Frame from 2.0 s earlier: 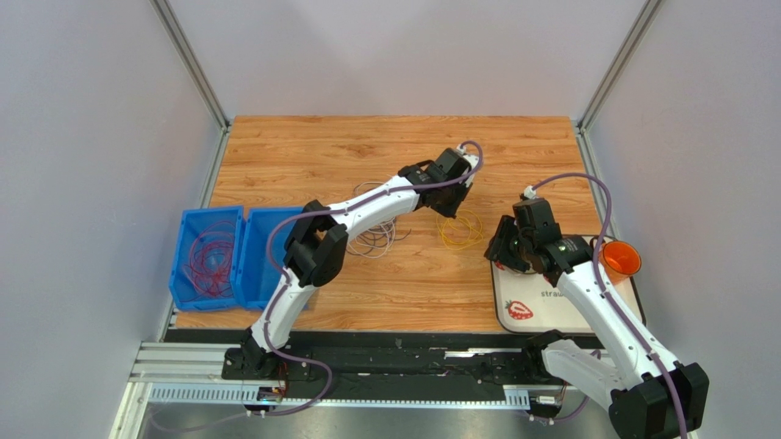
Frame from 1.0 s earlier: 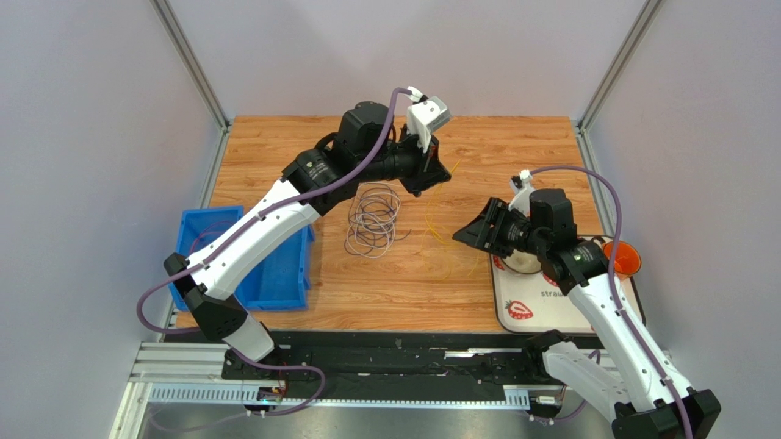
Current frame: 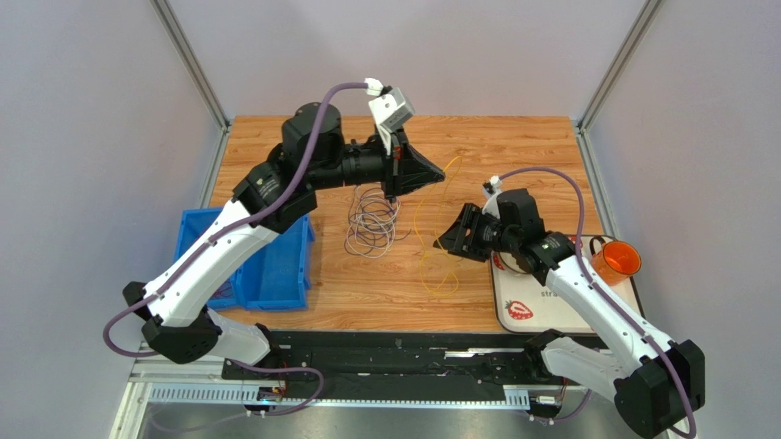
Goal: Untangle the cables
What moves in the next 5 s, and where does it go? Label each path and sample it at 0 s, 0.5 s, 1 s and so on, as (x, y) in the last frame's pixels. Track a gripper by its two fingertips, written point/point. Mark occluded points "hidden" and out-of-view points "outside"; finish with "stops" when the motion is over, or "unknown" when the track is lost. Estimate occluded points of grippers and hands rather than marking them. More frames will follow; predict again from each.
yellow cable: (434, 240) (399, 220) (378, 219) (326, 214) (277, 193) (243, 206) (253, 220) (261, 222) (266, 223) (259, 231) (251, 243)
robot's left gripper: (446, 177)/(446, 177) (400, 120)/(400, 120) (378, 170)/(378, 170) (311, 126)/(311, 126) (233, 97)/(233, 97) (195, 101)/(195, 101) (223, 117)/(223, 117) (243, 135)/(243, 135) (250, 167)/(250, 167) (211, 148)/(211, 148) (212, 161)/(212, 161)
robot's right gripper: (434, 243)/(448, 249) (437, 264)/(452, 269) (450, 228)/(467, 232) (455, 247)/(472, 252) (454, 249)/(470, 254) (452, 252)/(468, 257) (444, 251)/(460, 255) (444, 244)/(459, 247) (460, 253)/(477, 256) (462, 255)/(479, 258) (466, 258)/(482, 261)

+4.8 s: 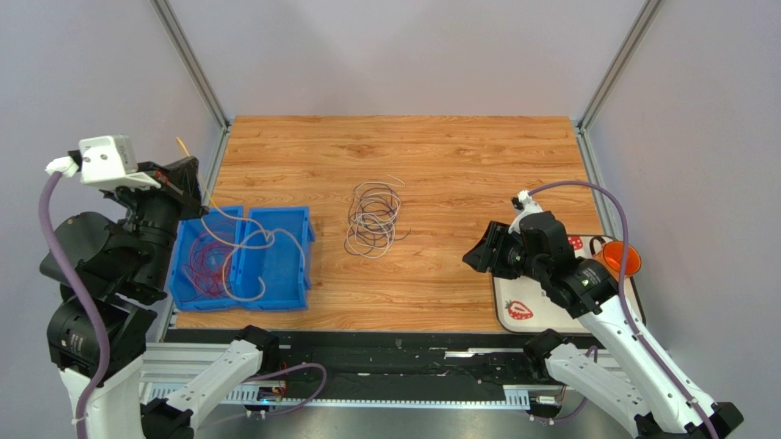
yellow cable: (249, 240) (254, 247) (259, 242) (262, 249) (267, 269) (271, 276) stops
robot's left gripper: (196, 154)/(196, 154) (231, 168)/(231, 168) (253, 142)/(253, 142) (255, 183)/(255, 183) (239, 200)/(272, 189) (229, 246)/(257, 228) (230, 299)/(244, 273) (243, 305)/(256, 282) (263, 293)/(273, 276) (275, 249)/(283, 234) (269, 251)/(278, 232)

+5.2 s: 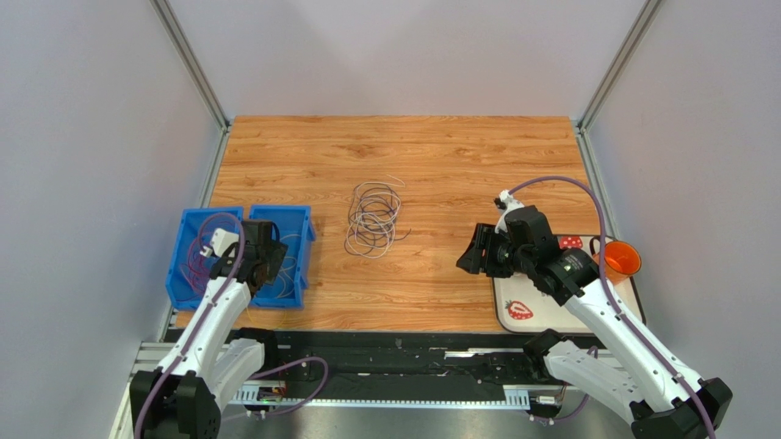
yellow cable: (271, 274) (271, 273) (271, 270) (269, 257) (260, 234) (245, 178) (246, 122) (208, 149) (205, 153) (245, 217) (260, 235)
robot's left gripper: (273, 268)/(280, 250) (283, 273)/(286, 266) (282, 253)/(282, 253) (268, 221)/(268, 221) (252, 179)/(252, 179) (217, 86)/(217, 86) (197, 43)/(197, 43) (176, 56)/(176, 56) (176, 71)/(176, 71) (214, 146)/(214, 146) (242, 175)/(242, 175)

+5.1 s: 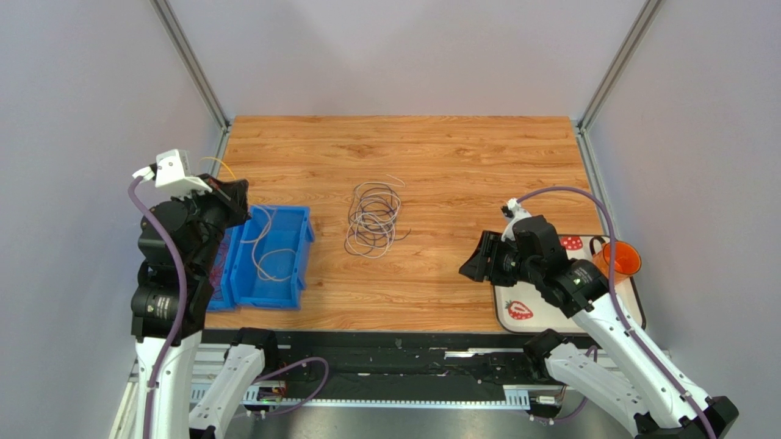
yellow cable: (262, 238) (275, 258) stops
robot's left gripper: (246, 179)/(246, 179) (261, 201)/(263, 200) (249, 204)/(275, 194) (278, 202)/(297, 197) (327, 200)/(354, 202) (343, 193)/(367, 195) (339, 218)/(360, 224) (344, 215)/(365, 221) (353, 226)/(366, 230) (357, 229)/(357, 229) (338, 222)/(357, 222)

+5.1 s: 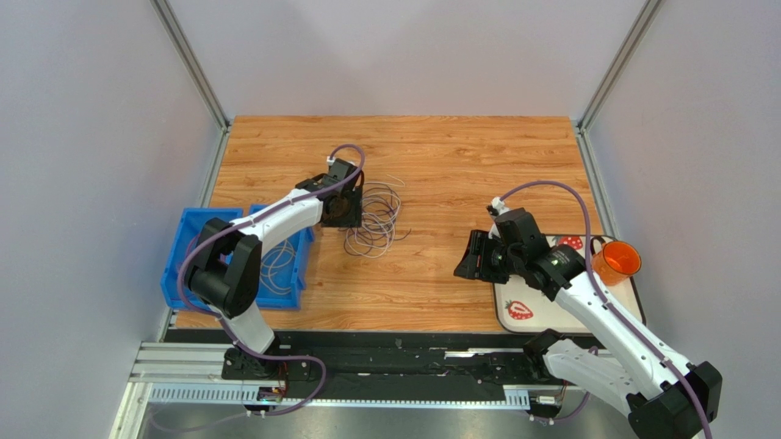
dark purple cable: (375, 223) (375, 223) (375, 223) (379, 212) (400, 176) (401, 218) (406, 250) (417, 262) (417, 280) stops
robot's left gripper: (338, 225)/(357, 225) (335, 232)/(348, 232) (340, 235)/(340, 235) (355, 202)/(355, 202) (378, 95)/(378, 95) (391, 167)/(391, 167) (396, 210)/(396, 210) (405, 257)/(405, 257) (402, 279)/(402, 279) stops
robot's right gripper: (456, 272)/(472, 274) (456, 272)/(473, 274) (456, 272)/(473, 274) (457, 272)/(473, 274) (459, 260)/(475, 263) (468, 262)/(483, 265) (467, 270)/(482, 273) (464, 278)/(479, 282) (450, 285)/(465, 289) (430, 295)/(447, 298) (421, 286)/(435, 295)

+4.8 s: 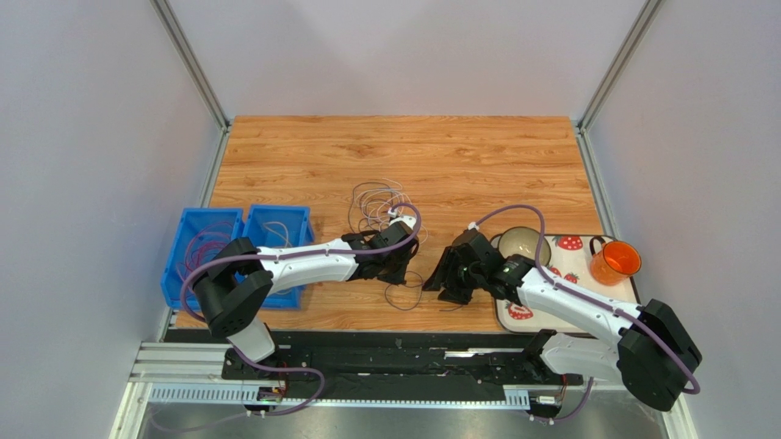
dark purple cable: (416, 282) (416, 282) (416, 282) (413, 275) (394, 239) (314, 193) (267, 184) (261, 213) (274, 244) (278, 257) (278, 260)
robot's left gripper: (402, 278)/(402, 278) (402, 278)/(402, 278) (403, 276)/(403, 276) (382, 265)/(409, 272) (308, 192)/(330, 201) (175, 153)/(136, 193) (143, 129)/(84, 184) (121, 128)/(53, 189) (147, 120)/(84, 178) (149, 120)/(86, 178) (195, 133)/(156, 169)
robot's right gripper: (424, 287)/(438, 295) (419, 286)/(432, 296) (418, 285)/(424, 290) (419, 277)/(419, 277) (387, 220)/(388, 220) (312, 160)/(312, 160) (262, 143)/(262, 143) (251, 175)/(251, 175) (268, 205)/(280, 206) (266, 216)/(282, 215) (293, 229)/(309, 227)

